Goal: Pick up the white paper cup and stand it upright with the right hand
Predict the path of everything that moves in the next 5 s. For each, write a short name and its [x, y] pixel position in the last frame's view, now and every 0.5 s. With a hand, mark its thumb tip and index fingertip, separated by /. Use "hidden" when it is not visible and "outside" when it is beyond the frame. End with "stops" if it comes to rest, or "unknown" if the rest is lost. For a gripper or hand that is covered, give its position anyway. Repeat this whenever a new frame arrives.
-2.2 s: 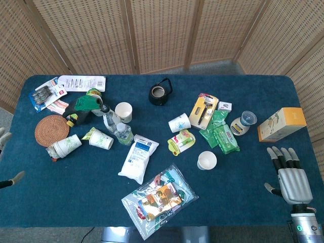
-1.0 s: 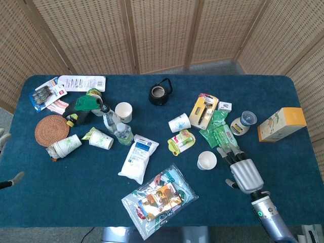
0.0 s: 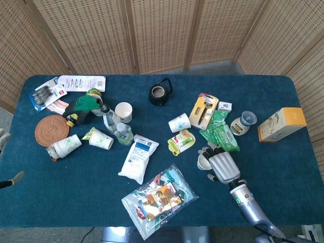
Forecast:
white paper cup: [207, 160] [206, 164] [199, 168] [199, 167] [207, 168] [211, 176] [211, 182] stops
right robot hand: [208, 175]/[199, 152] [206, 173]/[201, 155] [200, 176]/[196, 159] [199, 175]/[197, 158] [207, 173]/[206, 150] [213, 176]/[209, 148] [213, 185]/[207, 154] [212, 193]/[202, 160] [209, 195]/[198, 162] [205, 194]/[194, 162] [207, 191]/[199, 169]

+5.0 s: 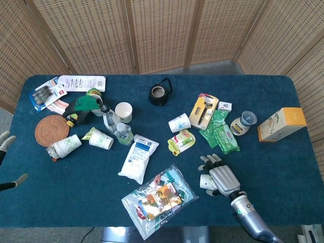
white paper cup: [211, 182] [212, 183] [203, 180] [196, 171] [197, 165] [199, 161] [202, 160] [206, 160] [209, 160] [211, 160] [214, 154]
left robot hand: [27, 175]/[15, 137] [27, 175]/[15, 137] [28, 176]/[16, 137] [29, 176]/[18, 138] [30, 176]/[20, 139] [31, 177]/[21, 139] stops
right robot hand: [207, 191]/[199, 169] [207, 191]/[202, 173] [198, 189]/[194, 171] [190, 179]/[188, 160] [191, 172]/[190, 154] [193, 167]/[194, 149] [196, 165]/[197, 148] [200, 166]/[201, 148] [203, 166]/[204, 148] [207, 163]/[207, 146] [212, 157]/[209, 140]

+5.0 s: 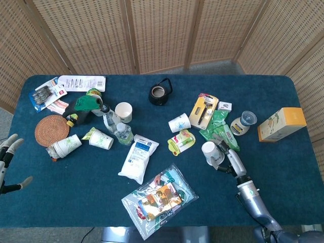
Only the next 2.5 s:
white paper cup: [213, 153] [219, 158] stops
right robot hand: [212, 157]/[209, 140] [212, 157]/[214, 134] [213, 158]/[216, 132] [230, 164]/[231, 136] [254, 167]/[260, 140] [272, 166]/[281, 138]

